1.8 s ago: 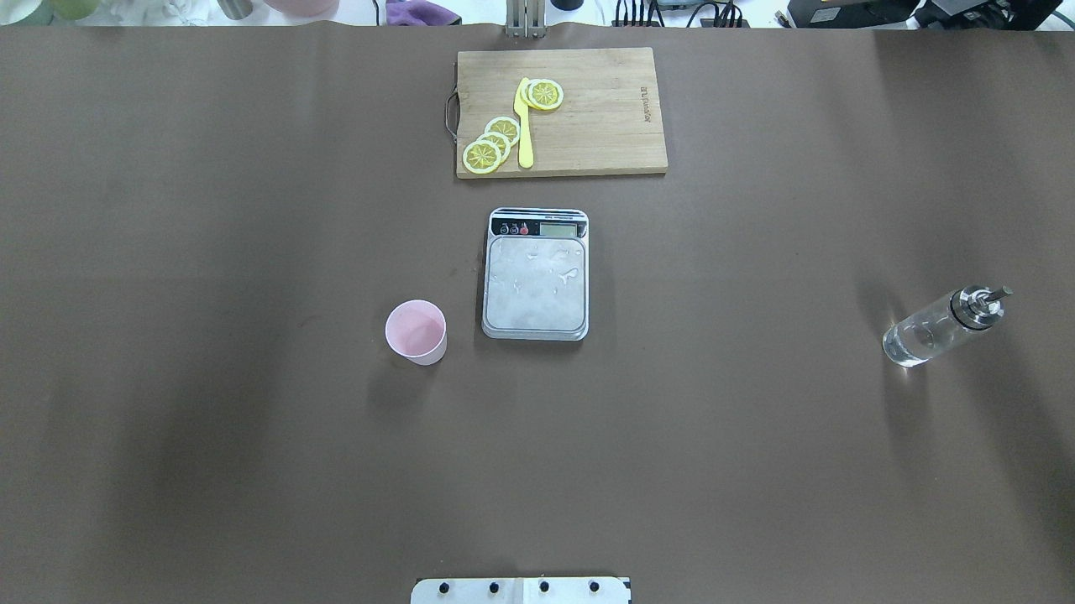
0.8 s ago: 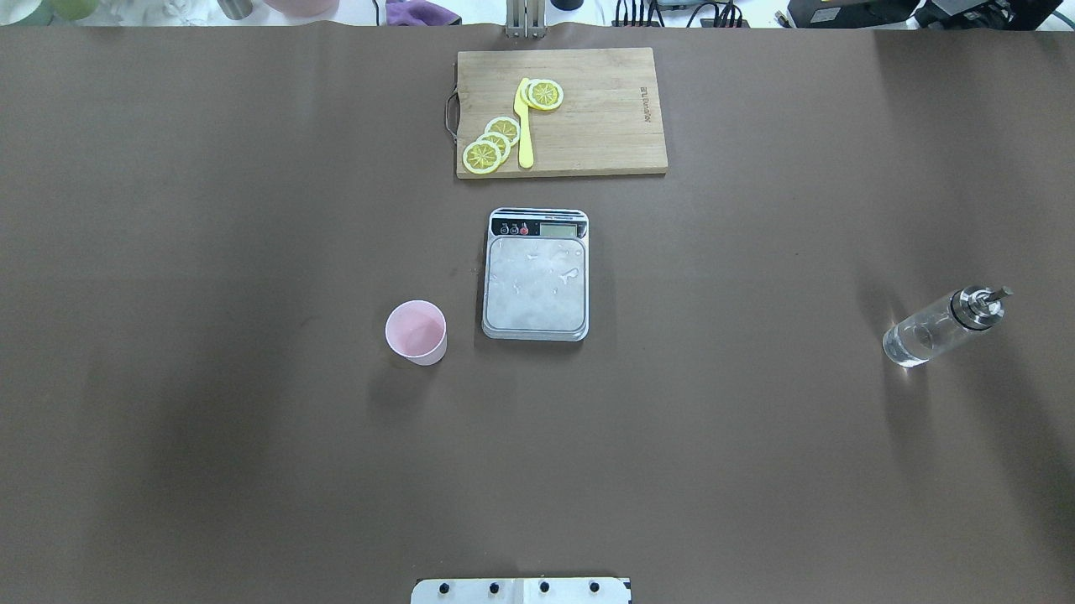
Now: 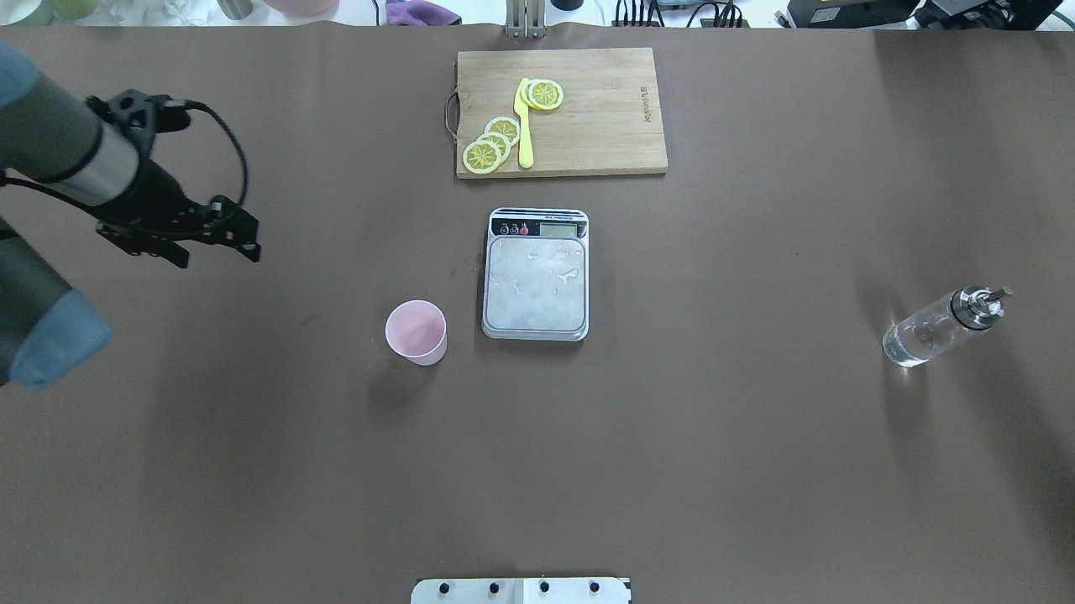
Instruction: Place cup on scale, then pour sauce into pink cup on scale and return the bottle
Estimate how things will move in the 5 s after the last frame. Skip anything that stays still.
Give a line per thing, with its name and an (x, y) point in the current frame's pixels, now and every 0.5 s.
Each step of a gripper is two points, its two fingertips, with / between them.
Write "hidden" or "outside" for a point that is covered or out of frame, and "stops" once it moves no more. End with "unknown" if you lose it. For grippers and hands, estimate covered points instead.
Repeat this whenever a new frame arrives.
pink cup: (417, 332) (417, 332) (417, 332) (417, 332) (436, 319) (456, 306) (487, 284) (530, 244) stops
robot's left gripper: (196, 261)/(262, 255) (308, 315)/(376, 314) (336, 334)/(400, 335) (350, 333)/(406, 334) (377, 341)/(387, 341) (418, 314)/(422, 314) (490, 256)/(492, 256) (498, 245)/(508, 243) (473, 224)/(527, 215) (394, 183)/(466, 164) (341, 150)/(414, 127)

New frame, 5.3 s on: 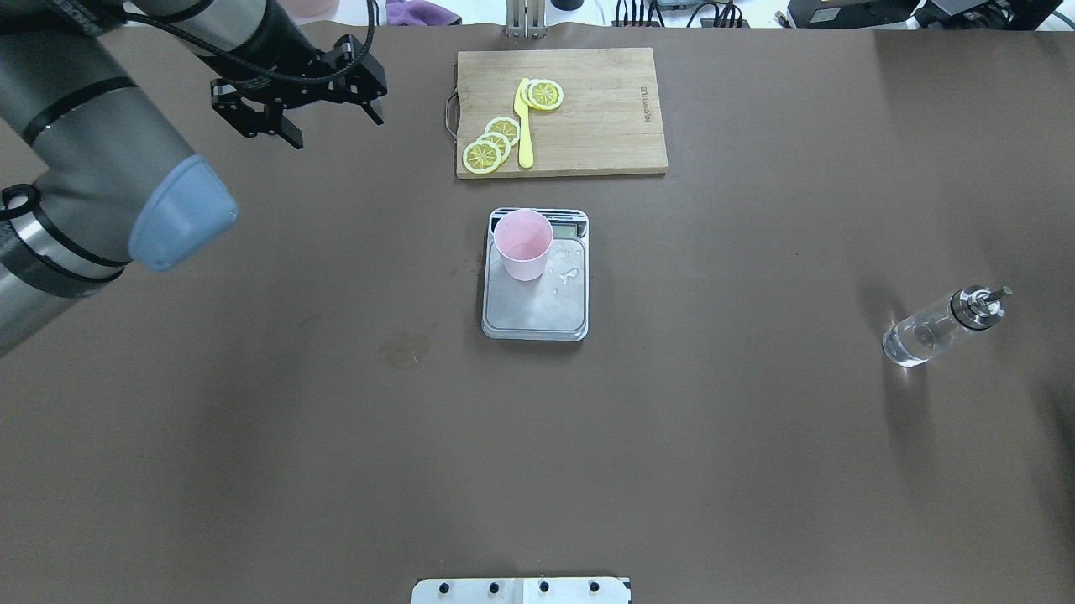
robot's left gripper: (304, 139)/(377, 118) (235, 124)/(308, 108) (215, 116)/(289, 100) (212, 110)/(286, 94) (208, 102)/(282, 85) (205, 99)/(281, 82) stops
robot's right gripper: outside (1060, 330)/(1070, 278) (1054, 324)/(1065, 273) (1066, 349)/(1073, 298) (1073, 333)/outside outside outside outside (1002, 379)/(1016, 332) (956, 361)/(972, 315) (933, 342)/(952, 297)

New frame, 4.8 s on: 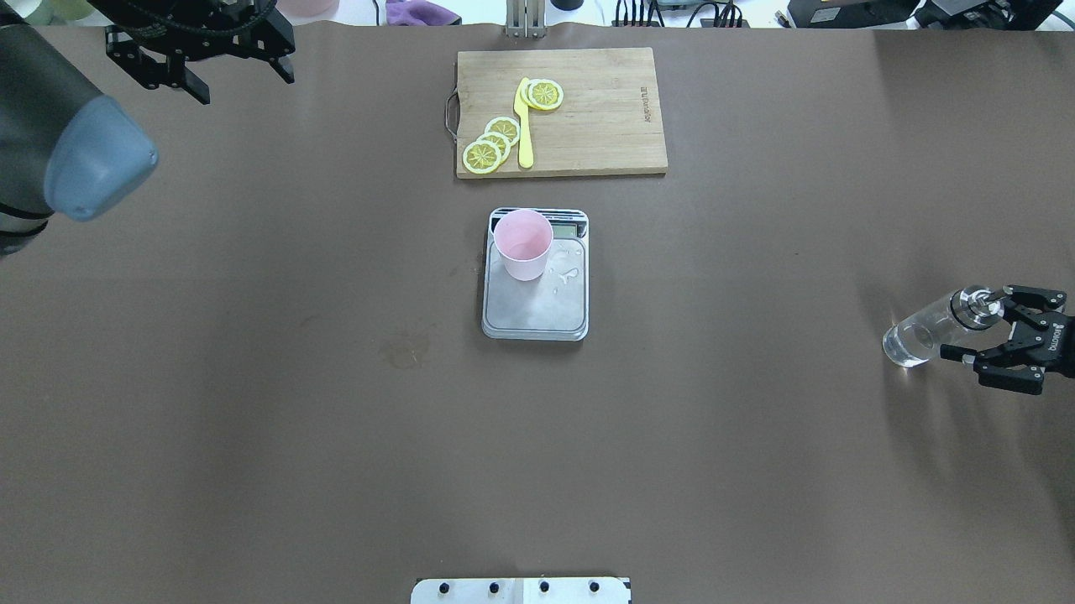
clear glass bottle with metal spout: (944, 325) (939, 321) (938, 319) (939, 319) (924, 309) (908, 295) (871, 226) (869, 212) (845, 200) (721, 222) hidden
robot's left gripper: (210, 95)/(288, 77) (210, 96)/(287, 78) (208, 95)/(286, 77) (208, 93)/(286, 75) (209, 93)/(286, 75) (209, 93)/(286, 75) (208, 93)/(285, 75) (207, 94)/(284, 76) (204, 94)/(280, 78) (181, 85)/(259, 71) (161, 85)/(238, 74)
robot's right gripper: (938, 347)/(956, 302) (919, 330)/(939, 286) (906, 325)/(925, 282) (904, 329)/(923, 289) (895, 325)/(909, 292) (864, 290)/(880, 258) (833, 235)/(856, 207) (825, 207)/(856, 181) (794, 219)/(834, 189) (708, 245)/(747, 212) (684, 273)/(718, 236)

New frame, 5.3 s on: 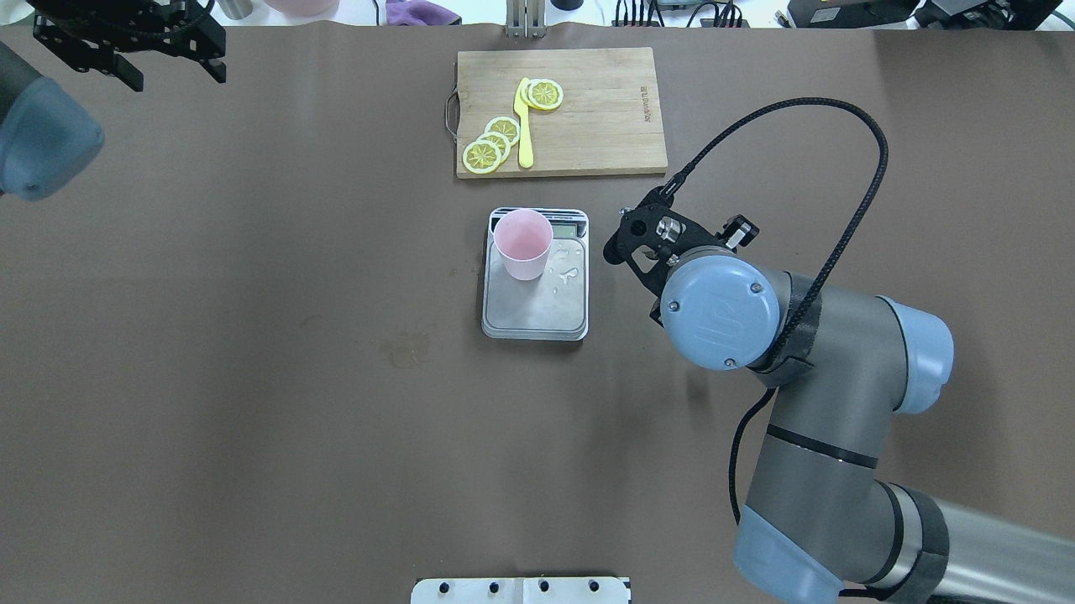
clear glass bottle with metal spout: hidden hidden hidden hidden (647, 233) (638, 226) (629, 219) (632, 211) (636, 208) (640, 205) (681, 210)
robot's left gripper: (141, 83)/(219, 76) (124, 82)/(201, 77) stops
robot's right gripper: (681, 280)/(715, 243) (663, 276)/(692, 237) (645, 268)/(670, 228) (638, 260)/(658, 218) (653, 259)/(666, 213) (643, 246)/(653, 200) (641, 237)/(648, 189) (655, 227)/(657, 178) (658, 225)/(658, 177) (660, 222)/(660, 173) (681, 233)/(694, 187)

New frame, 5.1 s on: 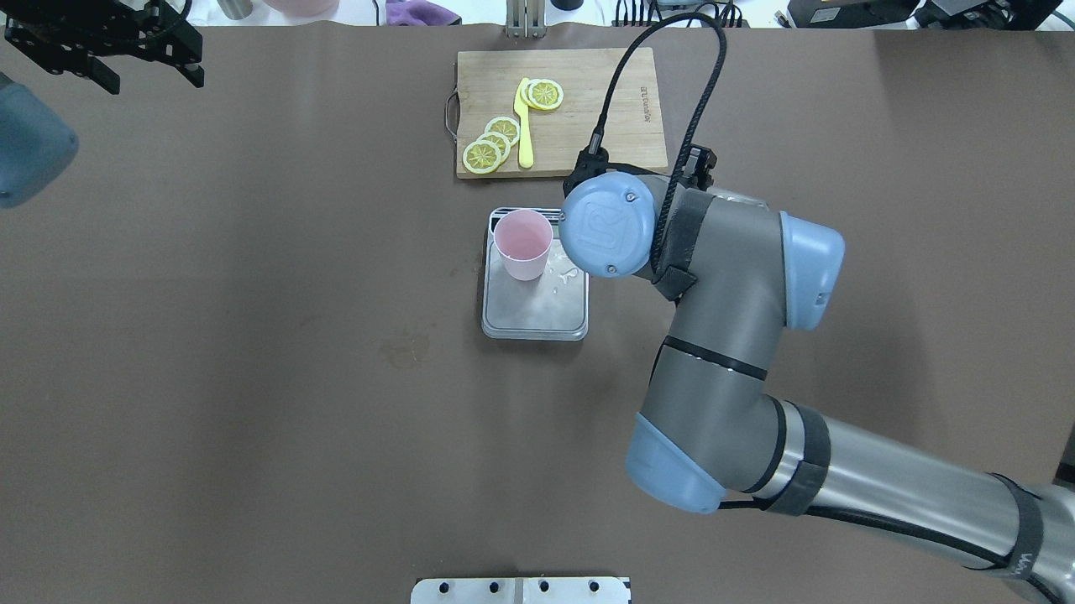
clear glass bottle with metal spout: (692, 211) (762, 202) (833, 193) (893, 193) (944, 206) (984, 232) (990, 239) (992, 247) (994, 256) (999, 264) (1001, 267)
robot's right gripper: (685, 231)/(701, 184) (737, 209)/(765, 167) (809, 206)/(845, 172) (864, 206)/(902, 179) (915, 214)/(948, 194) (944, 236)/(974, 217) (952, 246)/(980, 225) (957, 251)/(984, 229) (959, 267)/(996, 235) (1022, 302)/(1056, 270) outside

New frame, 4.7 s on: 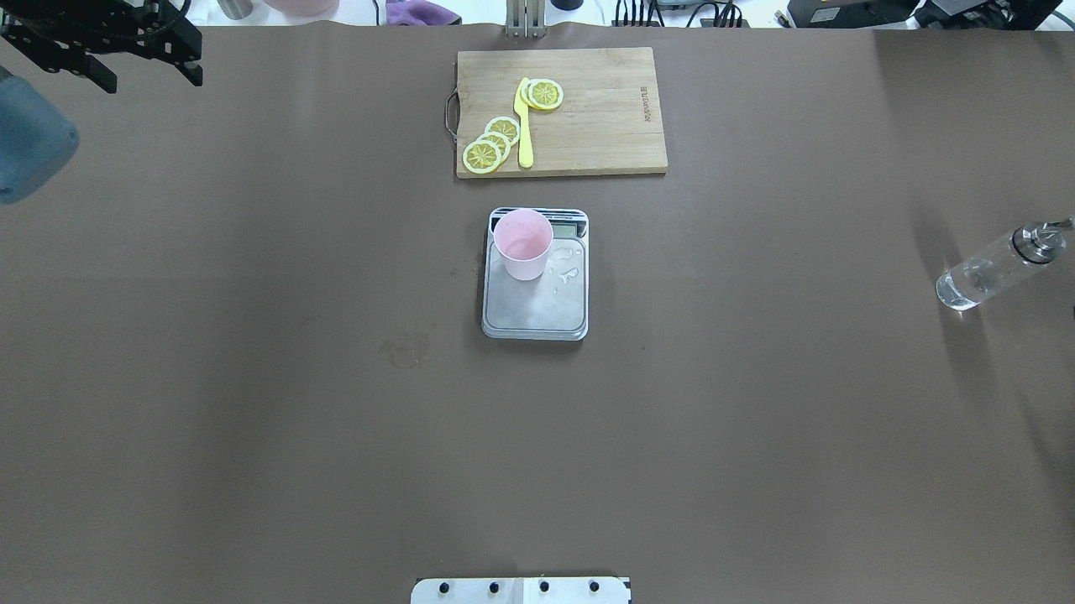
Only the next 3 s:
robot's left gripper: (116, 85)/(196, 80) (107, 89)/(188, 84) outside/(67, 78) outside outside stops
robot's right gripper: (1062, 309)/outside outside outside outside outside outside outside

